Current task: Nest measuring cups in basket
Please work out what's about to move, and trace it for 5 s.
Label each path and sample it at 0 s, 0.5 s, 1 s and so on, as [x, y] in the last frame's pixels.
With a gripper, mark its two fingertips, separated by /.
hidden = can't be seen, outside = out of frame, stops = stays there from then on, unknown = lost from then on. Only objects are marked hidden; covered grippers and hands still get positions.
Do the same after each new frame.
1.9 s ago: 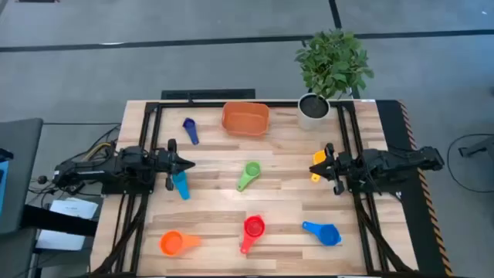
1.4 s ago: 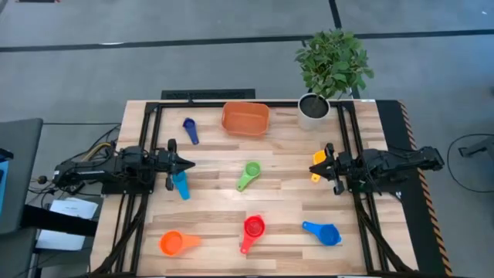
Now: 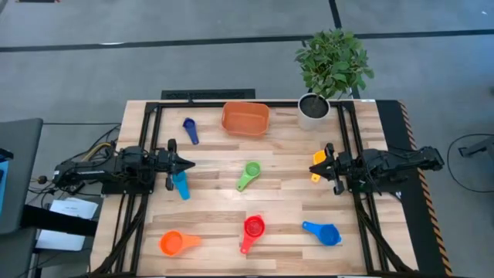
robot's left gripper: [195, 165]/[195, 165] [195, 164]/[195, 164] [194, 152]/[194, 152] [192, 146]/[192, 146] [190, 142]/[190, 142] [196, 162]/[196, 162] [191, 187]/[191, 187] [189, 188]/[189, 188] [186, 198]/[186, 198] [179, 202]/[179, 202] [178, 203]/[178, 203]
robot's right gripper: [310, 171]/[309, 168] [310, 171]/[309, 168] [309, 170]/[309, 166] [315, 149]/[314, 147] [307, 156]/[307, 155] [288, 168]/[289, 167] [257, 186]/[259, 185] [250, 208]/[253, 207] [258, 226]/[267, 224] [262, 222]/[270, 222] [258, 225]/[263, 224]

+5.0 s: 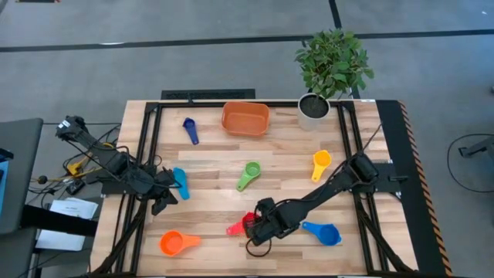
red measuring cup: [246, 224] [243, 228] [222, 222] [203, 215] [192, 213] [183, 225] [175, 238] [175, 239] [176, 240] [180, 242] [183, 242]
robot's left gripper: [178, 203]/[178, 203] [178, 203]/[178, 203] [166, 185]/[166, 185] [159, 179]/[159, 179] [159, 178]/[159, 178] [160, 178]/[160, 178] [160, 183]/[160, 183] [165, 189]/[165, 189] [163, 194]/[163, 194] stops
robot's right gripper: [258, 225]/[263, 224] [255, 219]/[256, 219] [228, 210]/[228, 210] [209, 200]/[209, 200] [199, 197]/[199, 197] [193, 215]/[193, 215] [181, 219]/[181, 219] [179, 224]/[179, 224] [179, 225]/[178, 224] [181, 229]/[181, 228] [181, 229]/[180, 225]

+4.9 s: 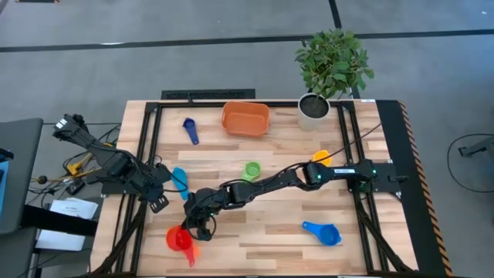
red measuring cup: [183, 242] [181, 242] [179, 242] [178, 242] [185, 248] [192, 250] [191, 237] stops
orange measuring cup: [181, 241] [181, 241] [181, 241] [181, 241] [188, 246] [195, 248] [194, 236] stops
robot's left gripper: [164, 197]/[164, 197] [164, 198]/[164, 198] [163, 243]/[163, 243] [165, 269]/[165, 269] [183, 265]/[183, 265] [191, 261]/[191, 261] [184, 247]/[184, 247] [186, 259]/[186, 259] [197, 255]/[197, 255] stops
robot's right gripper: [182, 230]/[181, 227] [177, 219]/[177, 213] [198, 202]/[199, 197] [210, 228]/[211, 225] [206, 241]/[206, 240] [209, 243]/[209, 243] [209, 232]/[209, 231] [214, 248]/[214, 247] [206, 247]/[206, 247] [209, 243]/[209, 243] [209, 241]/[210, 240]

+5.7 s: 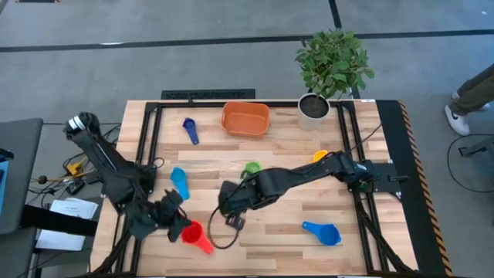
robot's left gripper: [193, 222]/[193, 222] [194, 198]/[194, 198] [187, 184]/[187, 184] [180, 178]/[180, 178] [184, 171]/[184, 171] [195, 155]/[195, 156] [194, 152]/[194, 153] [193, 148]/[194, 149] [199, 151]/[200, 153] [201, 155]/[202, 157] [202, 159]/[203, 161]
robot's right gripper: [234, 202]/[234, 200] [256, 174]/[257, 173] [268, 182]/[269, 182] [266, 196]/[266, 196] [262, 176]/[263, 175] [240, 156]/[240, 155] [233, 147]/[234, 147] [260, 156]/[261, 155] [302, 158]/[306, 157] [310, 172]/[317, 172] [310, 216]/[318, 217]

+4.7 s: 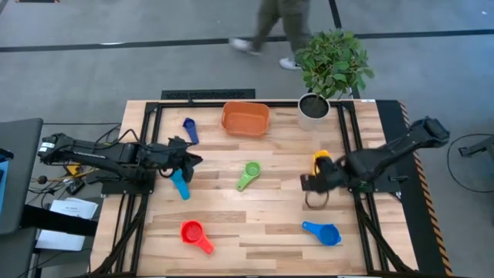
large blue measuring cup: [324, 233] [324, 233] [324, 233] [323, 233] [299, 220] [270, 200] [256, 186] [251, 177] [250, 178] [247, 176] [241, 163]
robot's left gripper: [202, 157]/[203, 158] [203, 163]/[203, 164] [204, 163]/[204, 165] [206, 163]/[207, 165] [207, 165]/[207, 167] [208, 173]/[208, 175] [222, 164]/[223, 169] [237, 167]/[238, 172] [239, 174]/[239, 174] [239, 174]/[239, 174] [229, 158]/[229, 158]
robot's right gripper: [306, 188]/[314, 188] [315, 225]/[322, 224] [334, 231]/[340, 228] [333, 231]/[337, 229] [311, 223]/[312, 222] [275, 196]/[275, 196] [261, 177]/[262, 177] [259, 172]/[259, 171] [258, 171]/[258, 171] [253, 171]/[255, 166] [258, 153]/[262, 147]

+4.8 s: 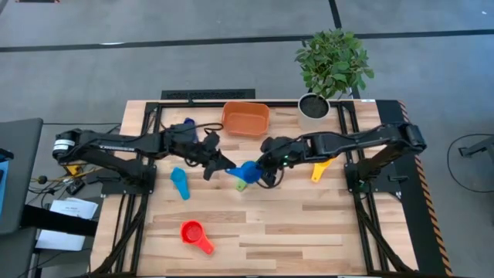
large blue measuring cup: [245, 172] [234, 148] [225, 134] [220, 123] [222, 118] [225, 121] [211, 176] [202, 211] [184, 234] [188, 239] [196, 238]
robot's left gripper: [235, 165]/[235, 165] [221, 147]/[221, 147] [206, 138]/[206, 138] [203, 124]/[203, 124] [208, 121]/[208, 121] [208, 122]/[208, 122] [184, 137]/[184, 140] [189, 156]/[189, 160] [187, 168]/[186, 172] [186, 168]/[186, 172] [191, 167]/[191, 172]
robot's right gripper: [254, 168]/[256, 163] [257, 149]/[263, 145] [226, 151]/[228, 153] [219, 140]/[220, 141] [213, 128]/[213, 129] [212, 130]/[212, 130] [212, 194]/[212, 194] [203, 227]/[203, 227] [190, 252]/[190, 252] [196, 255]/[196, 255] [202, 252]/[203, 252]

